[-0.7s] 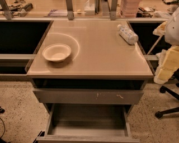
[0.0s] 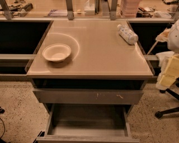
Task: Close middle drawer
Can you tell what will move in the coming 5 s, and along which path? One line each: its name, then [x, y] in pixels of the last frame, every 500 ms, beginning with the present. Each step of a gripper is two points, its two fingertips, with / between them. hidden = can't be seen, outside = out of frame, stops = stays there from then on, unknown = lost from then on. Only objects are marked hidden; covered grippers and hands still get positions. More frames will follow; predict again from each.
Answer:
robot gripper: [156, 39]/[160, 88] outside outside outside [177, 102]/[178, 140] [167, 124]/[178, 142] outside outside [143, 134]/[145, 142] [144, 132]/[145, 142] outside

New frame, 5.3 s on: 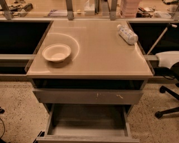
grey middle drawer: [88, 123] [88, 123] [88, 123] [88, 121] [88, 117] [88, 113] [88, 111] [88, 109] [88, 105] [88, 104] [88, 102]
robot gripper: outside outside outside outside outside [116, 127]/[103, 142] [116, 127]/[103, 142] [118, 124]/[104, 142] [118, 119]/[102, 137] [116, 116]/[100, 133] [115, 114]/[97, 128]

